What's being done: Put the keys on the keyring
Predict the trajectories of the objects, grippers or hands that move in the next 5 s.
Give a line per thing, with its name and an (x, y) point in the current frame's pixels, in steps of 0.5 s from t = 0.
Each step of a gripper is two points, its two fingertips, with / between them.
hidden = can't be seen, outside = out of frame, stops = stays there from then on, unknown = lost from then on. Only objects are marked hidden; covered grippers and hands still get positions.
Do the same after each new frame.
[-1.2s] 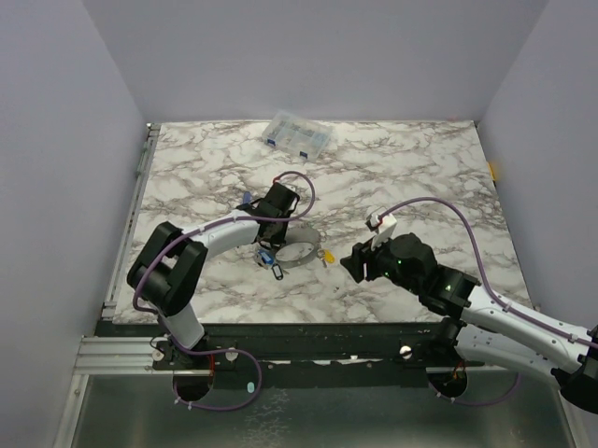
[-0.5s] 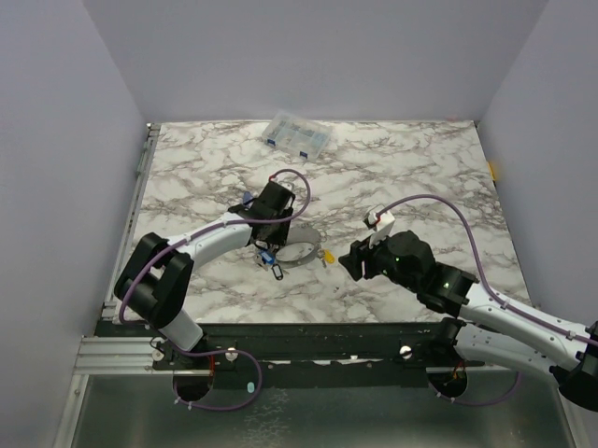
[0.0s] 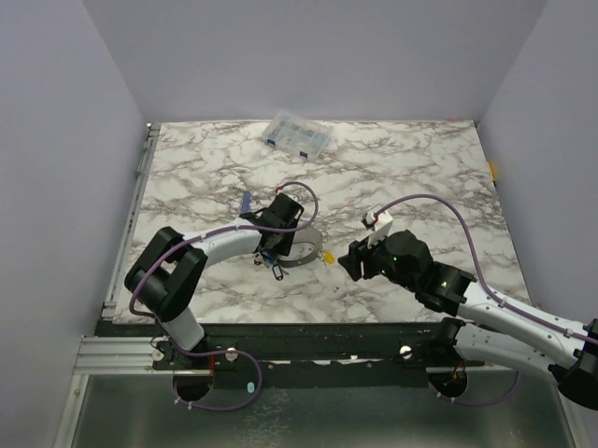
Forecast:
large metal keyring: (299, 247) (300, 247) (302, 242) (303, 237) (304, 245) (308, 252) (310, 254) (310, 255) (312, 253) stops
key with yellow tag: (328, 256) (328, 256) (329, 250) (331, 243) (333, 251) (337, 257) (340, 262) (341, 263) stops
robot's left gripper: (271, 245)/(285, 249) (277, 242)/(288, 246) (278, 238)/(289, 240) (286, 236)/(286, 236) (287, 242)/(287, 242) (289, 246)/(289, 246) (293, 238)/(293, 238) (290, 229)/(300, 232) (281, 248)/(294, 252) (284, 244)/(295, 246) (287, 234)/(297, 236)

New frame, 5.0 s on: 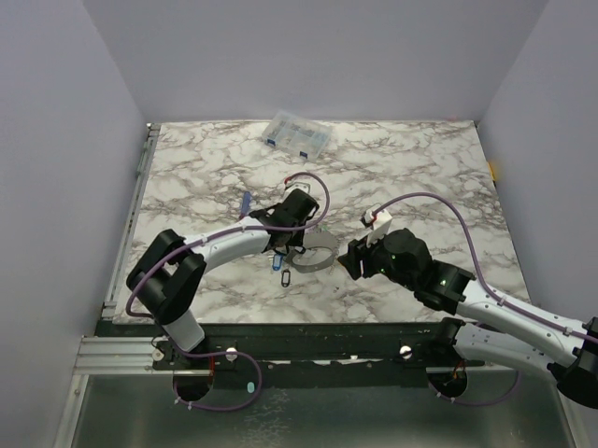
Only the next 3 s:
robot's left gripper: (287, 235)/(297, 236) (288, 236)/(294, 237) (292, 235)/(292, 235) (294, 222)/(294, 222) (278, 201)/(305, 209) (223, 169)/(262, 174) (205, 185)/(244, 187)
robot's right gripper: (339, 257)/(355, 247) (339, 257)/(355, 247) (339, 258)/(355, 248) (337, 255)/(353, 245) (337, 254)/(362, 238) (362, 210)/(397, 201) (380, 203)/(417, 197)

